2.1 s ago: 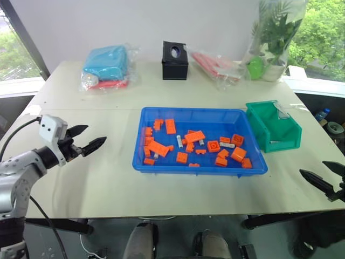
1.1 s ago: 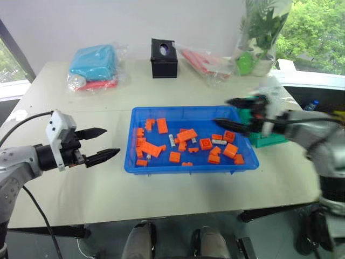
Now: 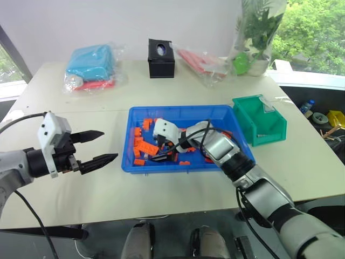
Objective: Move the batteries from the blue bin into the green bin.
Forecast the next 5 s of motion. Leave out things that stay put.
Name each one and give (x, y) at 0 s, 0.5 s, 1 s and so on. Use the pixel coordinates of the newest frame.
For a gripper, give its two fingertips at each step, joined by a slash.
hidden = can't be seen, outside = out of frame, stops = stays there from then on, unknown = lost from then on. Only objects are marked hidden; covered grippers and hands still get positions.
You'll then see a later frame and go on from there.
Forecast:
white battery: (147, 155) (145, 154) (145, 153) (144, 153) (144, 153) (148, 154) hidden hidden (170, 142) (169, 143) (167, 144)
long orange brick: (148, 148) (146, 144) (144, 139) stops
left gripper: (105, 133)/(119, 154) (104, 133)/(118, 153) (105, 132)/(119, 153) (106, 132)/(120, 153) (107, 131)/(121, 152) (107, 128)/(121, 148) (109, 125)/(122, 145) (110, 124)/(123, 144) (110, 123)/(123, 144) (112, 123)/(125, 145) (116, 125)/(128, 148)
right gripper: (149, 159)/(156, 140) (148, 155)/(156, 138) (147, 151)/(157, 135) (144, 150)/(156, 136) (139, 153)/(151, 144) (142, 151)/(149, 146) (147, 151)/(152, 147) (155, 146)/(160, 143) (162, 145)/(169, 133) (161, 149)/(170, 132) (159, 152)/(166, 134)

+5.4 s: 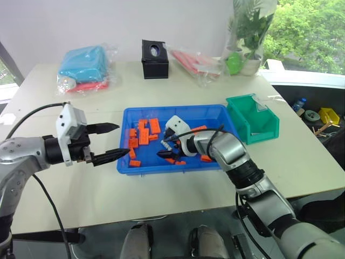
white battery: (166, 145) hidden hidden hidden hidden (257, 129) (256, 129) (255, 128) (255, 128) (255, 128) hidden
white battery: hidden hidden hidden (173, 135) (176, 135) (176, 136) (172, 137) (170, 138) (170, 139) (168, 139) (195, 113)
left gripper: (120, 126)/(130, 150) (128, 128)/(137, 153) (136, 128)/(144, 153) (144, 128)/(150, 154) (144, 127)/(151, 152) (142, 124)/(150, 149) (141, 123)/(149, 149) (141, 121)/(149, 147) (140, 120)/(149, 146) (141, 119)/(150, 145) (145, 124)/(154, 149)
right gripper: (157, 154)/(164, 137) (182, 142)/(188, 129) (214, 128)/(218, 120) (246, 113)/(249, 111) (193, 131)/(202, 122) (165, 142)/(175, 130) (167, 138)/(174, 131) (168, 137)/(172, 132) (164, 141)/(169, 133) (165, 141)/(168, 135) (218, 114)/(221, 111)

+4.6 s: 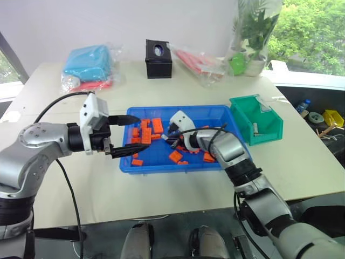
white battery: (167, 139) hidden hidden hidden (261, 128) (261, 128) hidden (259, 127) hidden hidden hidden
white battery: hidden (188, 136) (187, 135) (188, 135) (190, 135) (185, 137) (205, 115) hidden hidden hidden hidden
left gripper: (141, 119)/(150, 145) (147, 124)/(155, 150) (150, 126)/(158, 152) (150, 126)/(158, 153) (149, 125)/(157, 151) (148, 124)/(157, 149) (150, 124)/(158, 149) (153, 123)/(161, 148) (153, 122)/(161, 148) stops
right gripper: (165, 141)/(169, 136) (231, 114)/(234, 111) (227, 115)/(236, 112) (193, 124)/(206, 118) (181, 139)/(193, 133) (183, 138)/(187, 134) (221, 116)/(225, 113) (241, 121)/(246, 114) (223, 135)/(229, 121) (215, 148)/(217, 134) (212, 147)/(215, 134)

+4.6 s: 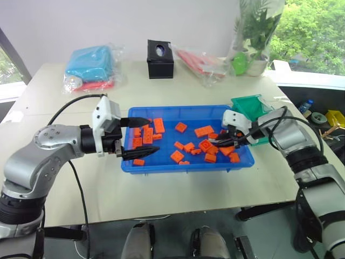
white battery: (215, 140) (218, 138) (220, 136) (220, 135) (220, 135) (221, 135) (221, 134) (222, 135) (224, 135) stops
right gripper: (211, 142)/(216, 136) (212, 148)/(215, 133) (213, 149)/(216, 131) (212, 143)/(223, 130) (211, 142)/(226, 135) (208, 140)/(223, 135) (206, 137)/(221, 132) (215, 137)/(223, 132) (214, 141)/(221, 131) (209, 143)/(215, 127) (209, 141)/(213, 126)

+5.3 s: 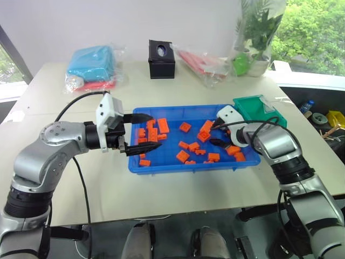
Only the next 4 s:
white battery: (225, 133) (226, 133) (223, 138) (220, 143) (217, 145) (219, 138) (240, 114) (255, 122) hidden
left gripper: (154, 118)/(162, 144) (153, 117)/(163, 143) (152, 116)/(163, 142) (151, 115)/(162, 141) (152, 116)/(162, 142) (152, 117)/(162, 143) (150, 119)/(160, 144) (142, 118)/(152, 142) (135, 117)/(144, 141)
right gripper: (209, 140)/(211, 127) (210, 139)/(211, 127) (208, 138)/(215, 134) (205, 138)/(218, 141) (211, 149)/(221, 139) (217, 141)/(221, 136) (239, 113)/(243, 110) (253, 116)/(259, 107) (251, 121)/(261, 105)

